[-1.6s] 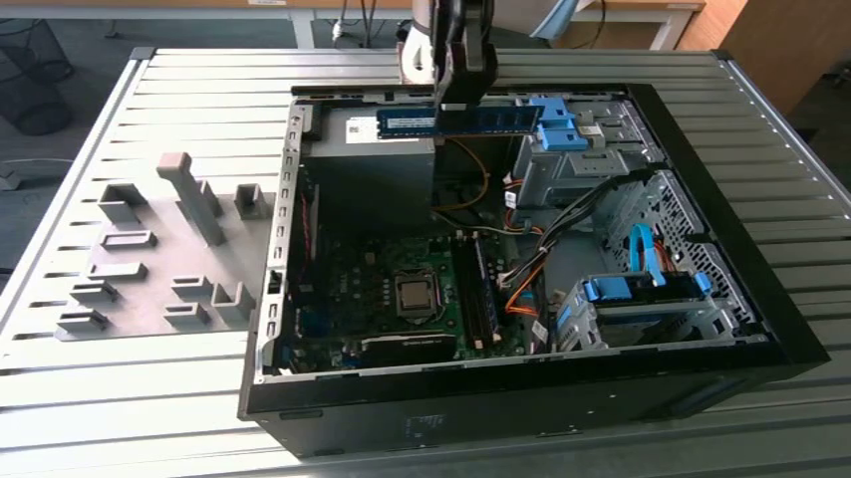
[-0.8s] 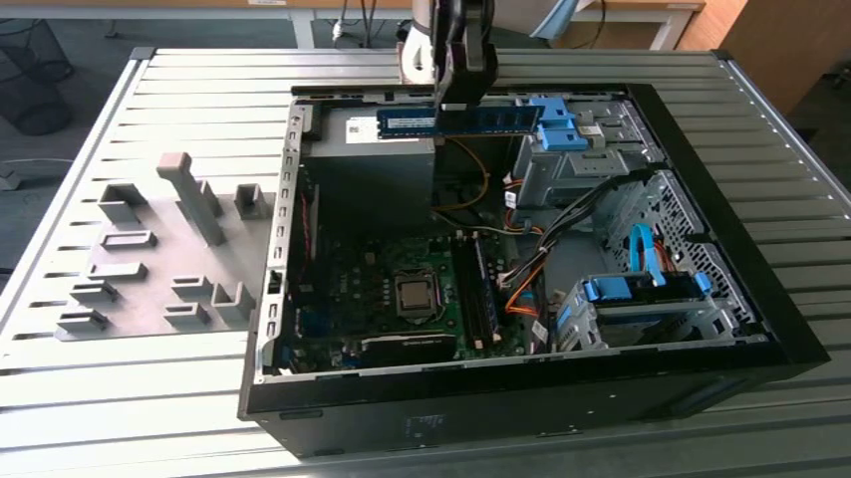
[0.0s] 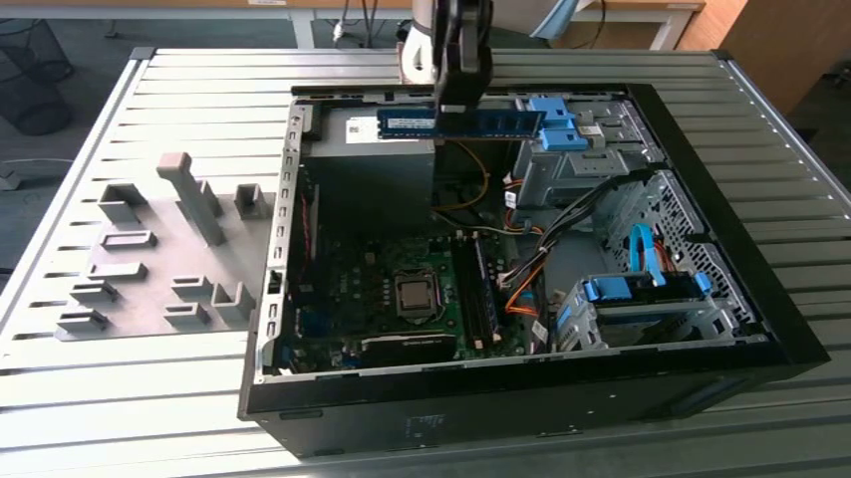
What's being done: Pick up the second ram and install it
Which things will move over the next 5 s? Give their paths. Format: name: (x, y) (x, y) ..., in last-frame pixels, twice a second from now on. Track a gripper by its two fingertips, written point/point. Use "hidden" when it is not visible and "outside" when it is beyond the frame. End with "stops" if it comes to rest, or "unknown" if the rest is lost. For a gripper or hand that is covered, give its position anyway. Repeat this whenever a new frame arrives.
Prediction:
blue RAM stick: (460, 123) (460, 127) (460, 130) (460, 133) (460, 136) (459, 137) (458, 138) (457, 140) stops

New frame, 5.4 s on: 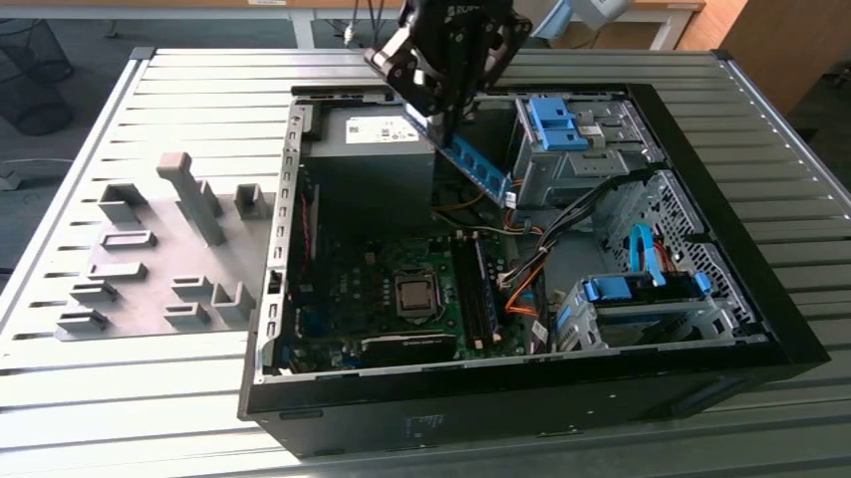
blue RAM stick: (452, 147) (450, 150) (448, 152) (447, 155) (445, 157) (444, 159) (443, 162) (443, 166) (444, 170) stops
gripper: (444, 151)/(440, 153) (444, 152)/(440, 154) (443, 154)/(439, 155) (443, 156)/(439, 157) (443, 158)/(439, 159) (443, 160)/(438, 161) (443, 162)/(438, 163) (443, 163)/(439, 163) (444, 169)/(440, 170) (446, 176)/(442, 176) (446, 181)/(442, 181)

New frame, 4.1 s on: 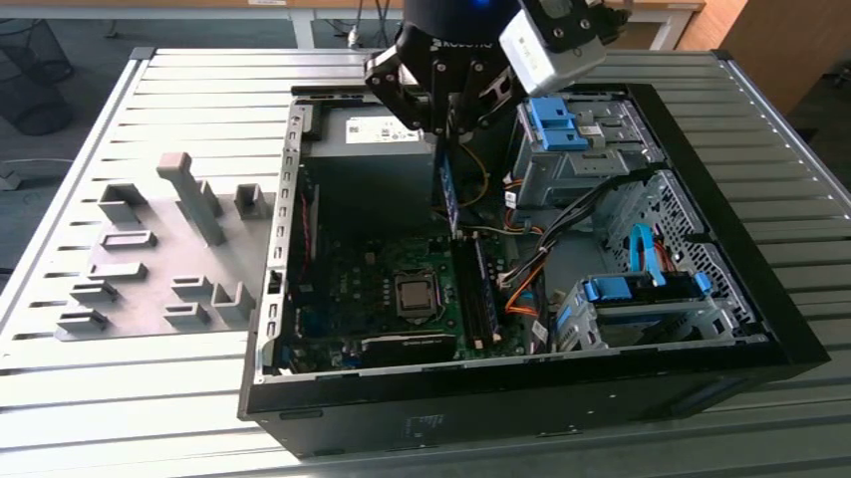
blue RAM stick: (444, 171) (445, 174) (446, 177) (446, 180) (447, 183) (448, 184) (452, 192) (458, 201) (463, 211) (466, 218) (466, 225)
gripper: (445, 171)/(440, 171) (446, 178)/(442, 178) (446, 181)/(442, 181) (446, 181)/(442, 181) (446, 181)/(442, 181) (446, 183)/(442, 183) (446, 189)/(442, 189) (451, 197)/(447, 197) (462, 202)/(458, 202) (462, 208)/(459, 208) (462, 214)/(458, 214)

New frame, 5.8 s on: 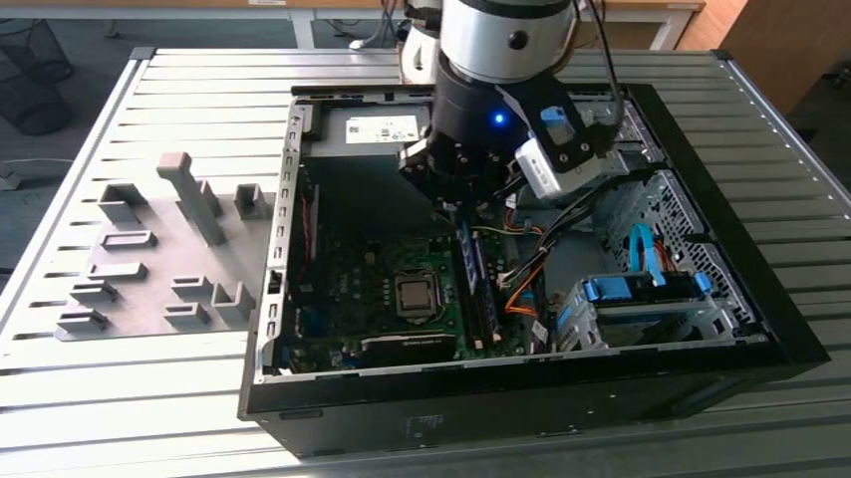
blue RAM stick: (465, 240) (470, 249) (472, 255) (472, 259) (472, 261) (471, 263) (471, 265) (471, 266) (471, 270) (471, 275) (471, 278)
gripper: (462, 229)/(458, 229) (467, 234)/(464, 235) (470, 239)/(466, 239) (469, 244)/(465, 244) (468, 249)/(464, 249) (467, 253)/(463, 253) (467, 254)/(463, 254) (467, 254)/(464, 254) (468, 257)/(465, 257) (468, 261)/(464, 261) (467, 265)/(464, 265)

